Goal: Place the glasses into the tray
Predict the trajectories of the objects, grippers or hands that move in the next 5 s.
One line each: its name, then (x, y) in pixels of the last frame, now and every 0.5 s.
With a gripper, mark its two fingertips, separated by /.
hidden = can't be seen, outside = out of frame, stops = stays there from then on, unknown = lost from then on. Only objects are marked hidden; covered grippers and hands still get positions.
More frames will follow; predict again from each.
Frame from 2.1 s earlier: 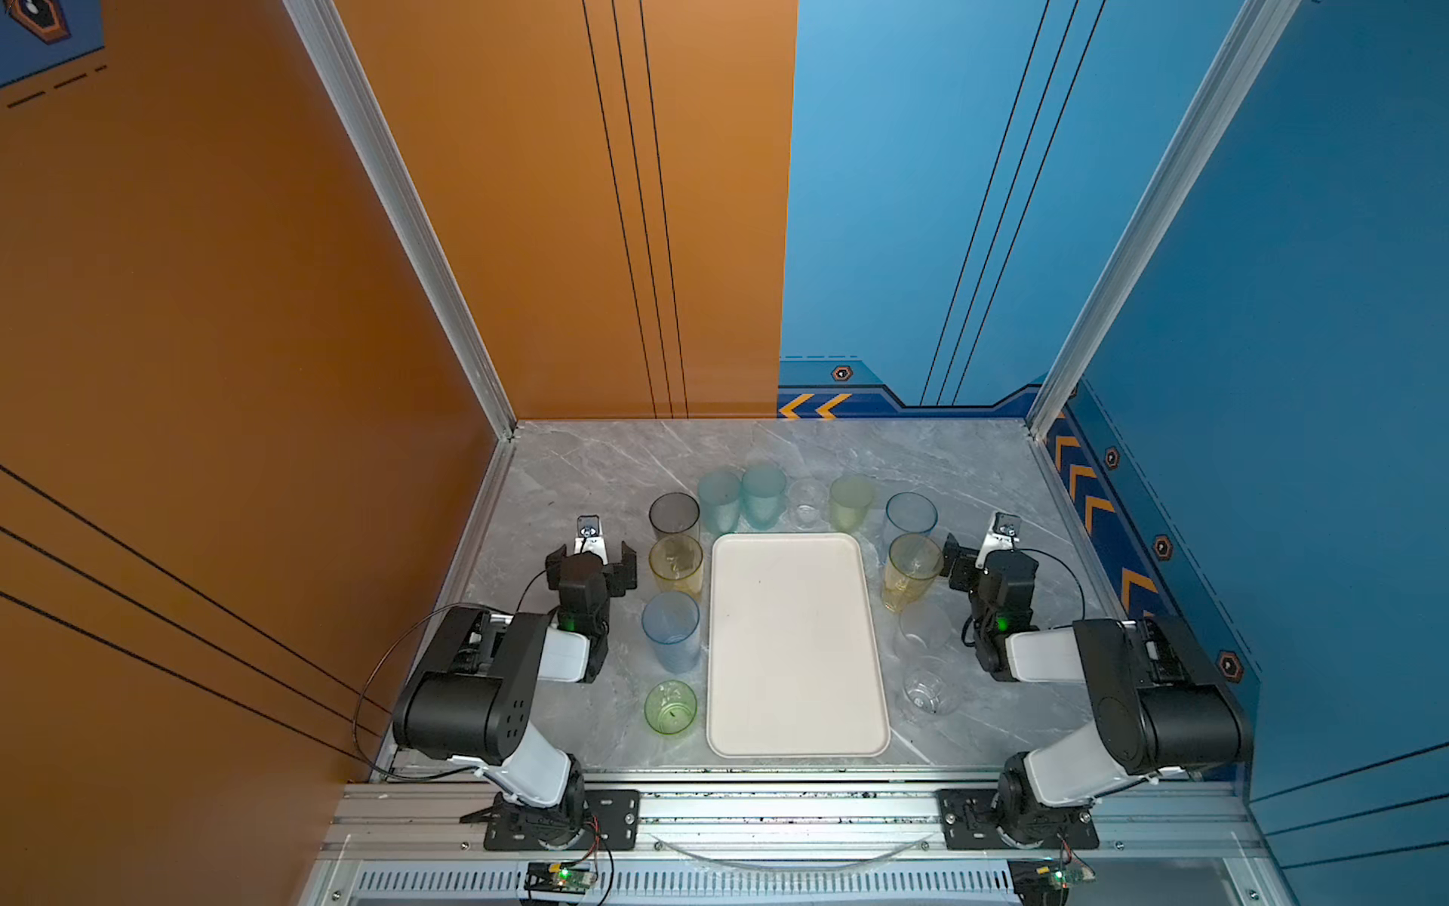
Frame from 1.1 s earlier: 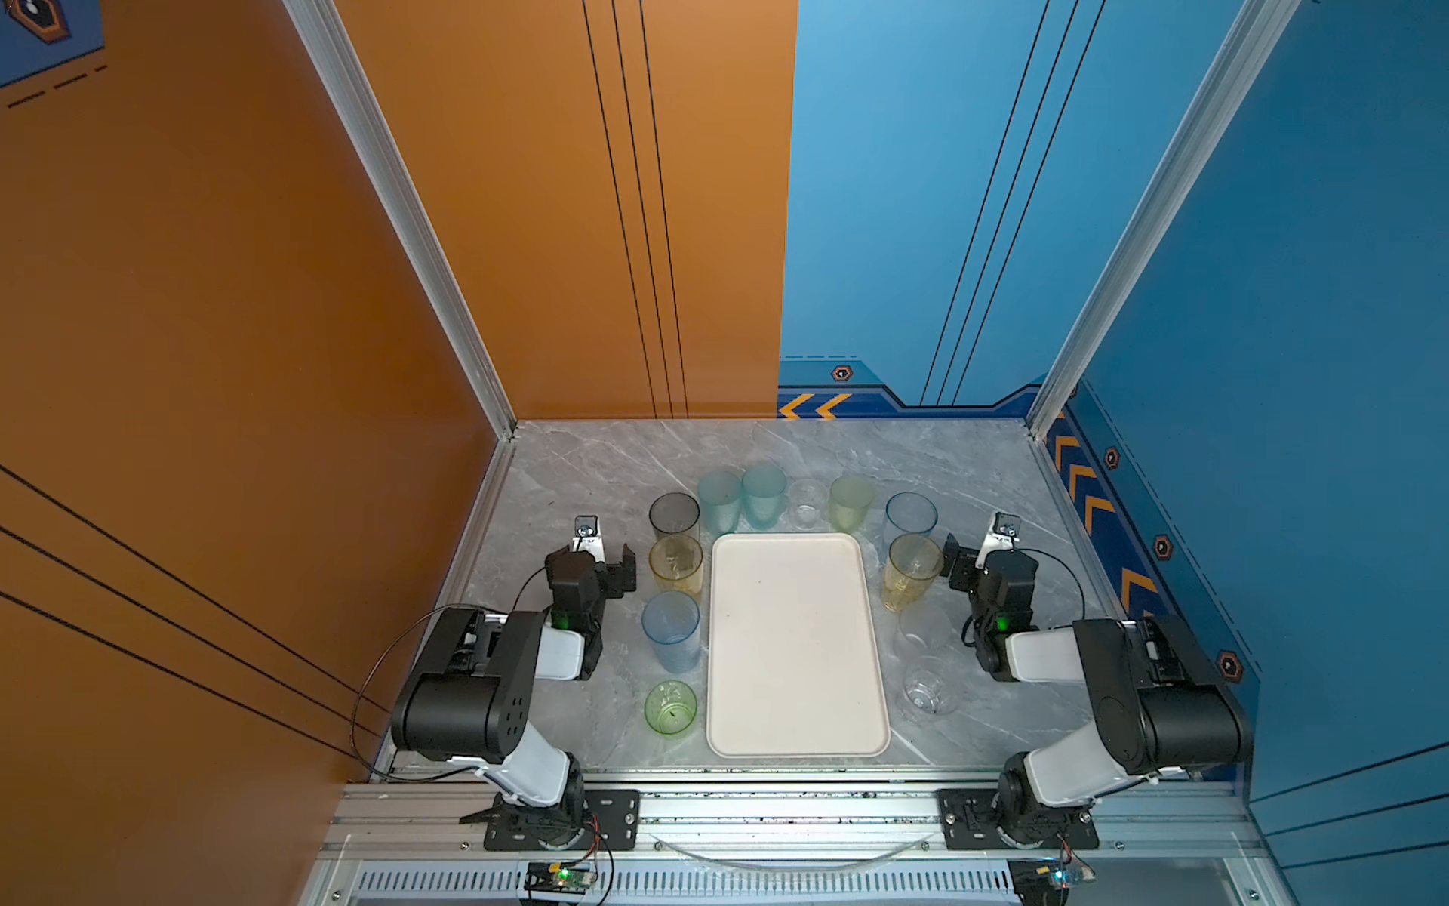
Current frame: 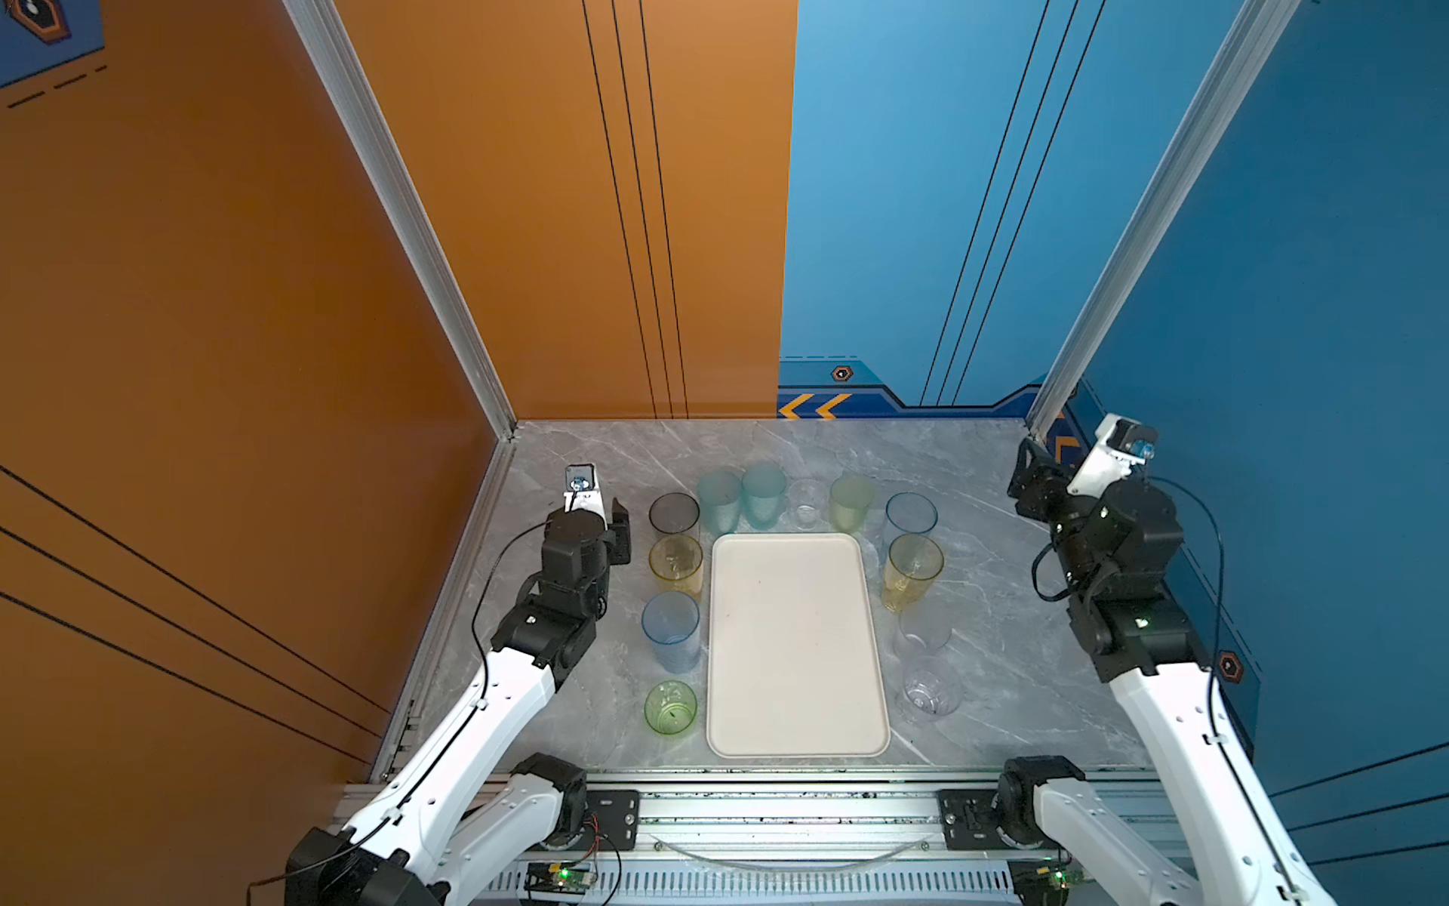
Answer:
small clear glass: (806, 501) (806, 501) (806, 501) (806, 501) (806, 501) (805, 501) (804, 501) (804, 499) (808, 488) (802, 481) (766, 520)
robot's left gripper: (576, 504)/(615, 502) (601, 506)/(637, 507) (605, 514)/(640, 515) stops
robot's right gripper: (1024, 443)/(1072, 457) (832, 429)/(850, 425) (810, 462)/(820, 460) (812, 471)/(821, 469) (811, 481)/(821, 478) (811, 485)/(820, 482) (812, 485)/(819, 483) (817, 484)/(817, 484) (822, 479)/(823, 479) (842, 452)/(843, 452) (783, 502)/(784, 501)

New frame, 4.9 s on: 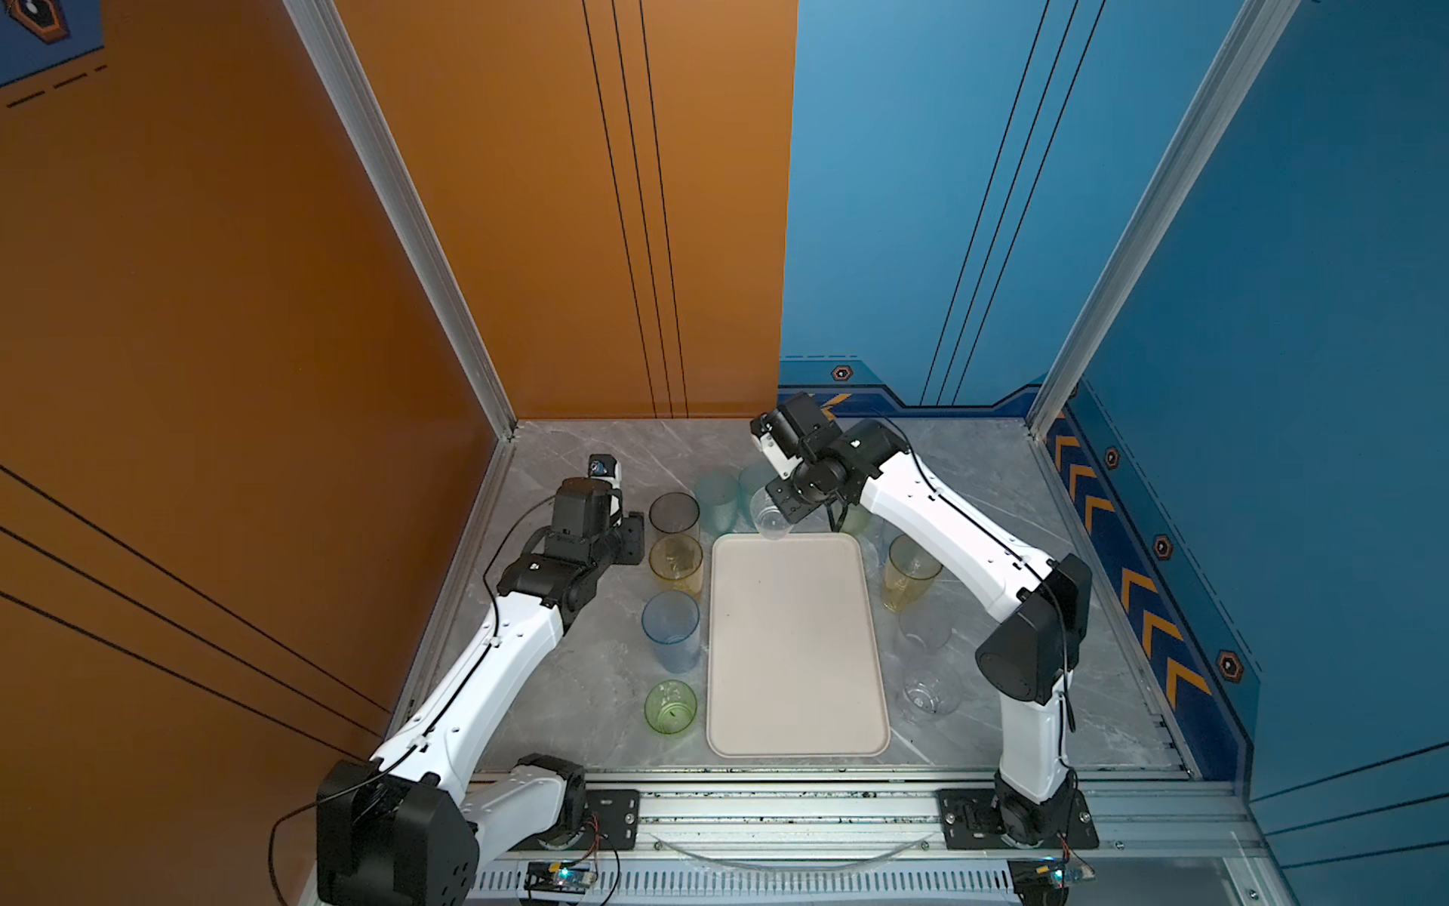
small clear glass: (770, 514) (740, 557) (733, 541) stops
robot's left gripper: (608, 520)/(641, 522) (608, 520)/(642, 521) (608, 520)/(642, 521) (607, 519)/(642, 520) (606, 517)/(641, 519) (607, 532)/(637, 535) (629, 561)/(657, 566) (653, 621)/(678, 626) (625, 673)/(648, 672) (631, 697)/(650, 695) (638, 704)/(657, 702)
robot's right gripper: (791, 494)/(792, 494) (759, 540)/(760, 540) (752, 525)/(753, 525) (751, 528)/(752, 528) (751, 528)/(756, 525) (746, 534)/(759, 527) (772, 492)/(797, 482) (824, 530)/(853, 518) stops

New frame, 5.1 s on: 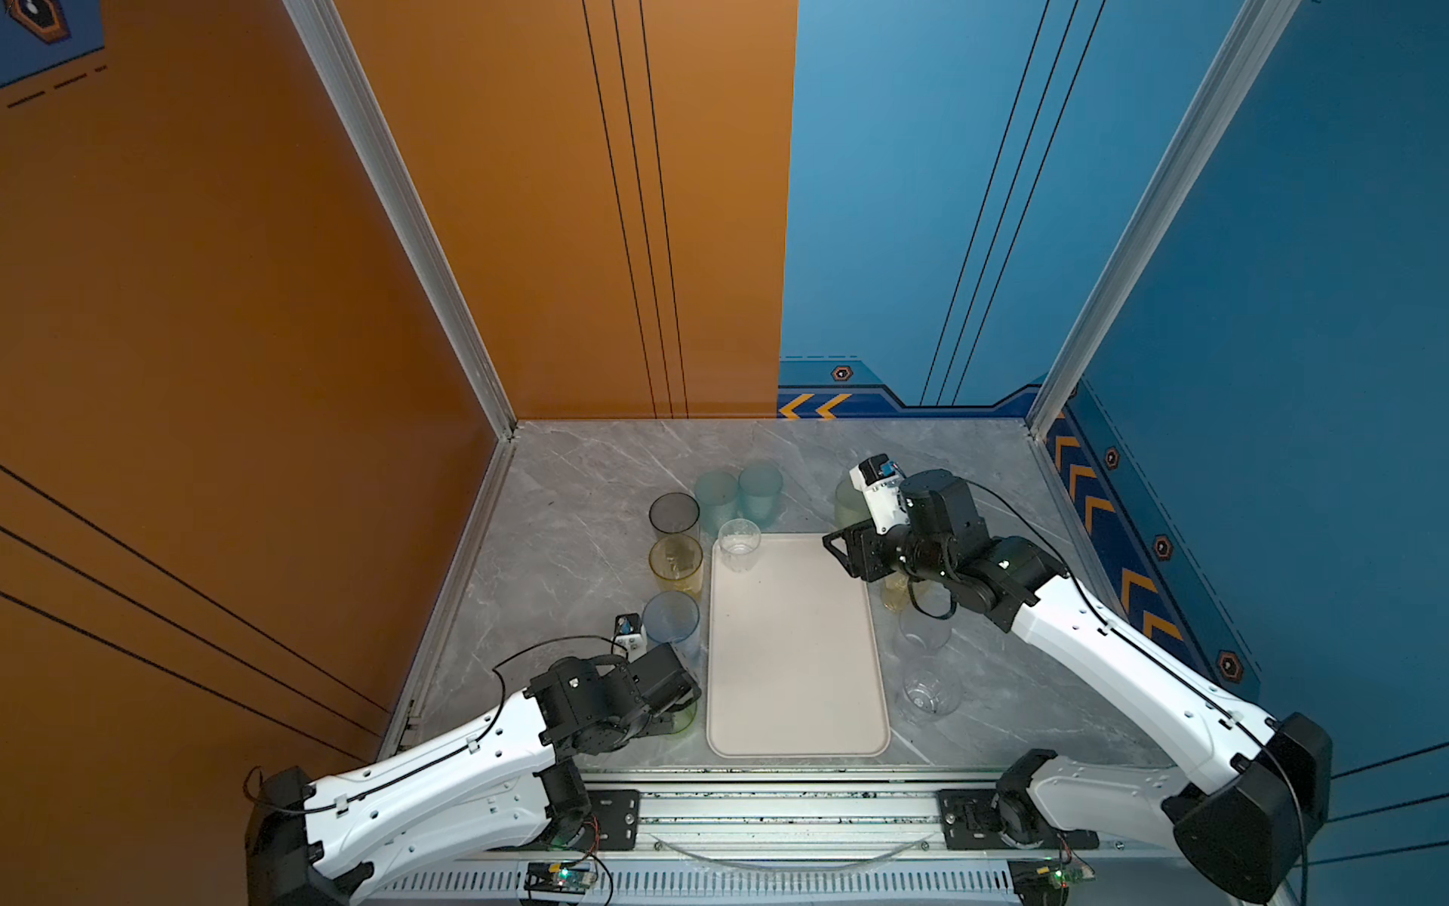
short bright green glass: (670, 707) (670, 708) (670, 709) (677, 710) (706, 698) (747, 675) (788, 592) (799, 550) stops
robot's left gripper: (639, 705)/(656, 703) (644, 707)/(657, 706) (646, 709)/(655, 708) (653, 708)/(656, 708) (683, 709)/(685, 709) (724, 663)/(726, 664) (769, 575)/(770, 576) (784, 537)/(786, 538) stops

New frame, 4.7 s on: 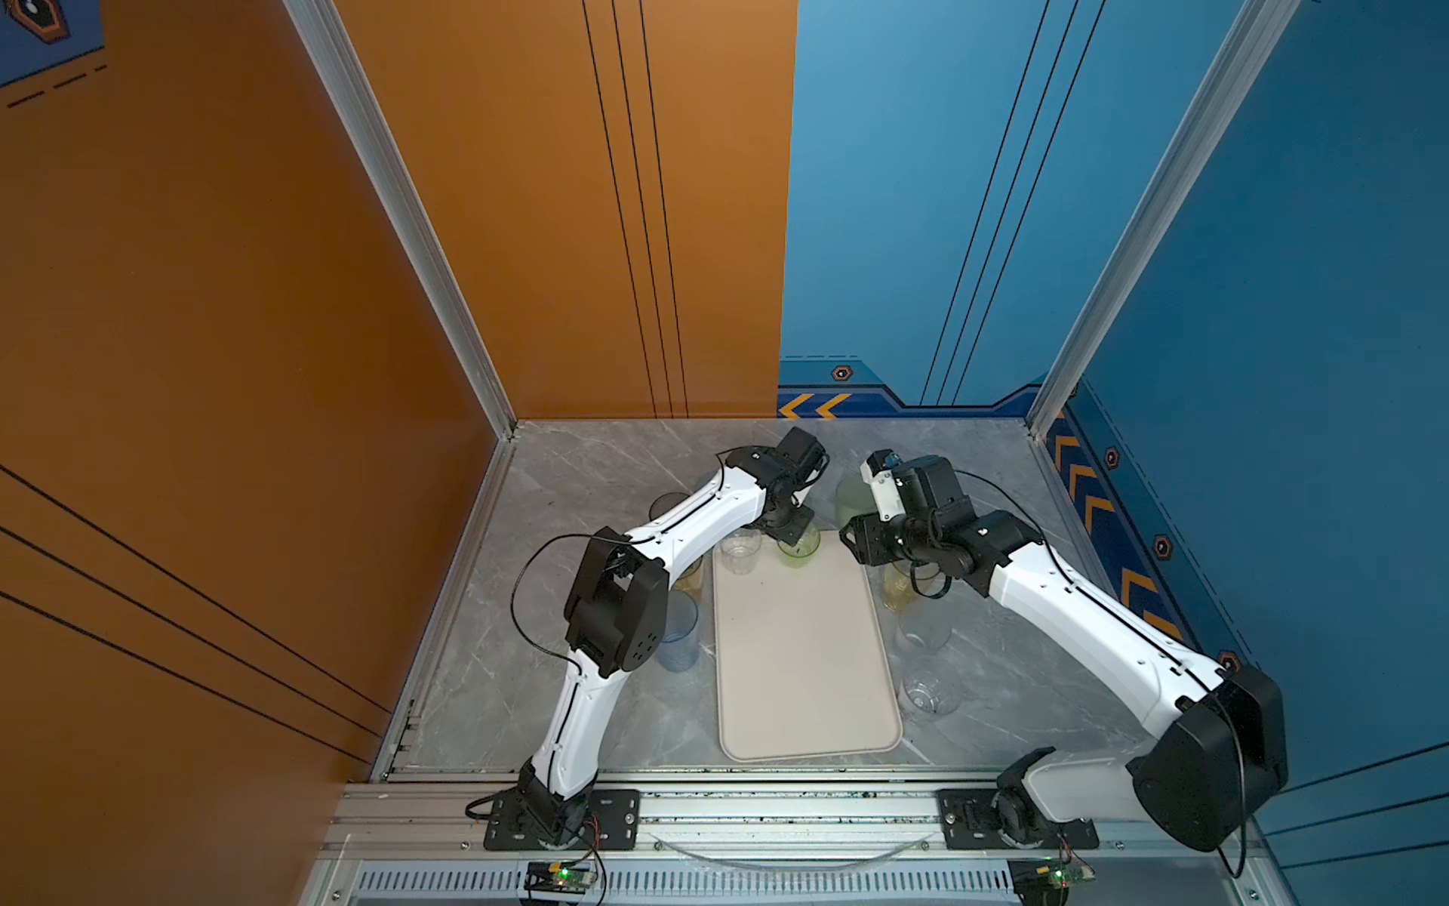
robot's left gripper: (782, 527)/(783, 528) (776, 531)/(778, 532) (773, 529)/(776, 531) (772, 530)/(777, 533) (769, 525)/(781, 531) (778, 495)/(788, 501) (744, 514)/(756, 522) (711, 518)/(724, 524) stops
robot's right gripper: (844, 535)/(874, 529) (843, 536)/(872, 530) (842, 537)/(872, 530) (842, 538)/(871, 531) (842, 538)/(871, 532) (846, 537)/(876, 531) (935, 567)/(961, 564) (968, 663)/(984, 665) (962, 696)/(976, 698) (953, 688)/(966, 691) (954, 689)/(965, 692)

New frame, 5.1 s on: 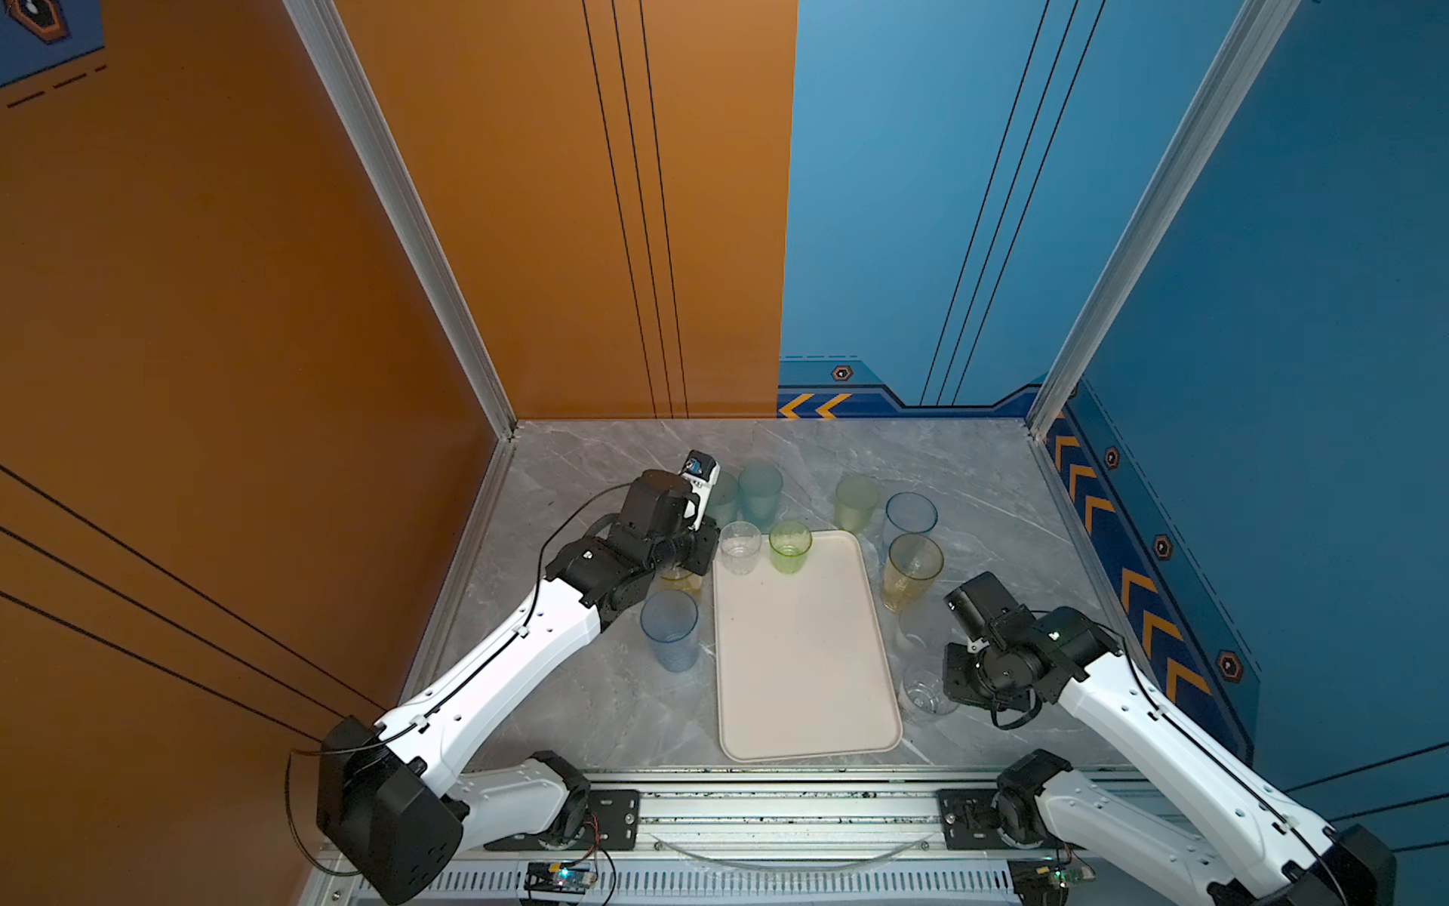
clear faceted glass: (931, 691) (926, 686) (928, 693) (892, 644) (856, 596) (849, 576) (842, 556) stops
robot's right gripper: (953, 689)/(964, 691) (957, 692)/(960, 692) (959, 693)/(960, 693) (950, 664)/(951, 664) (886, 589)/(887, 589) (873, 542)/(874, 541) (863, 533)/(863, 533) stops

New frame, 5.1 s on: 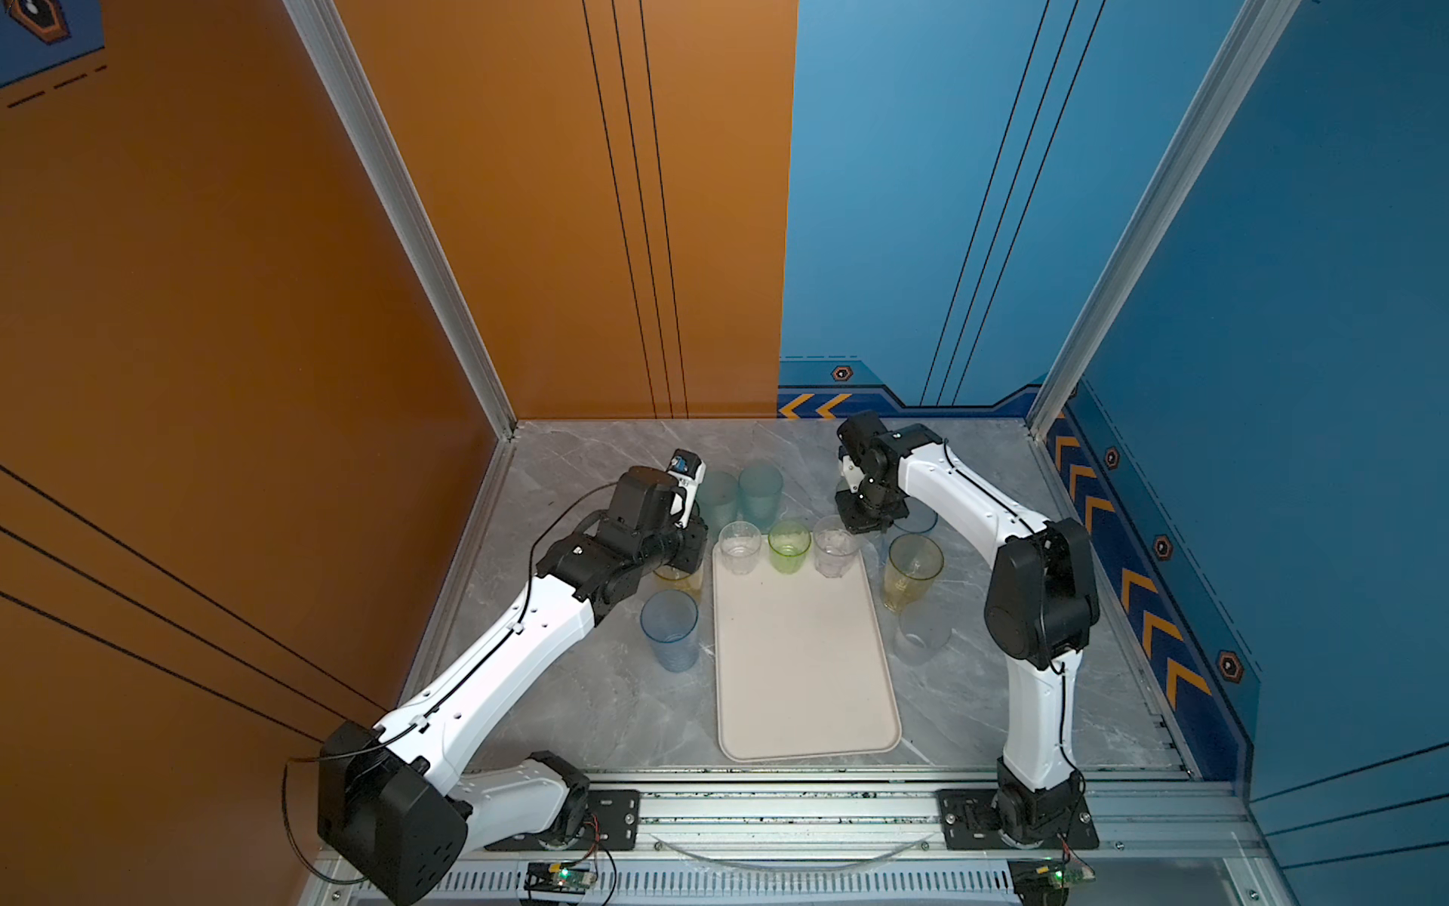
tall pale green glass: (856, 501) (856, 501) (856, 501) (856, 501) (856, 501) (856, 501) (856, 501) (851, 501) (842, 498) (820, 486) (801, 476)
robot's right gripper: (855, 529)/(863, 528) (851, 530)/(867, 526) (844, 504)/(861, 499) (867, 458)/(879, 456) (873, 479)/(885, 477) (868, 485)/(879, 484) (866, 486)/(875, 485) (867, 487)/(871, 486) (866, 486)/(867, 486) (876, 445)/(876, 445) (809, 479)/(810, 478)

